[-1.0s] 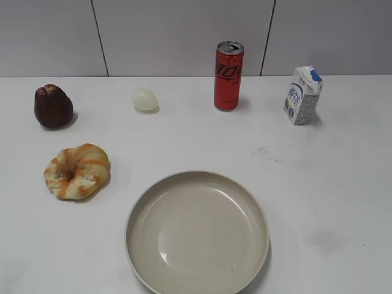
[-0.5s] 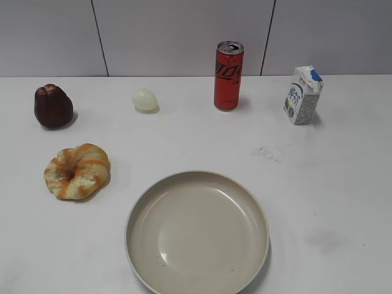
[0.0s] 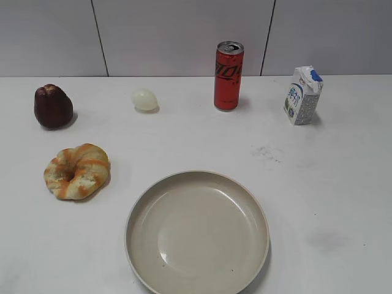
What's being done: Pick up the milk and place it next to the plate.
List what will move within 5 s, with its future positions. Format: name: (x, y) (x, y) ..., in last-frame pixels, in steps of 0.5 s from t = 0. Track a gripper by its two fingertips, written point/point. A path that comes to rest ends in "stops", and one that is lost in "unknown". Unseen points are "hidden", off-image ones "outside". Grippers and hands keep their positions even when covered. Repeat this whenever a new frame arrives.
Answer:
small white and blue milk carton: (303, 96) (303, 96) (303, 96) (303, 96) (303, 96) (304, 96) (307, 93) (301, 55) (254, 44) (199, 97) (195, 126)
robot's right gripper: outside outside outside (343, 64)/(378, 60) (306, 64)/(335, 61) (292, 91)/(319, 87) (300, 96)/(313, 94) (305, 38)/(318, 32) (244, 49)/(251, 39) (191, 107)/(194, 95) (190, 133)/(192, 121)

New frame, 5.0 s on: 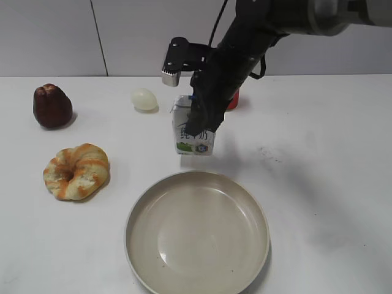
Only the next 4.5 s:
small white and blue milk carton: (194, 125) (200, 143) stops
robot's right gripper: (190, 131)/(192, 119) (195, 151)/(197, 134) (192, 108)/(198, 83) (279, 18)/(310, 9) (347, 47)/(382, 44) (365, 39)/outside outside outside outside outside

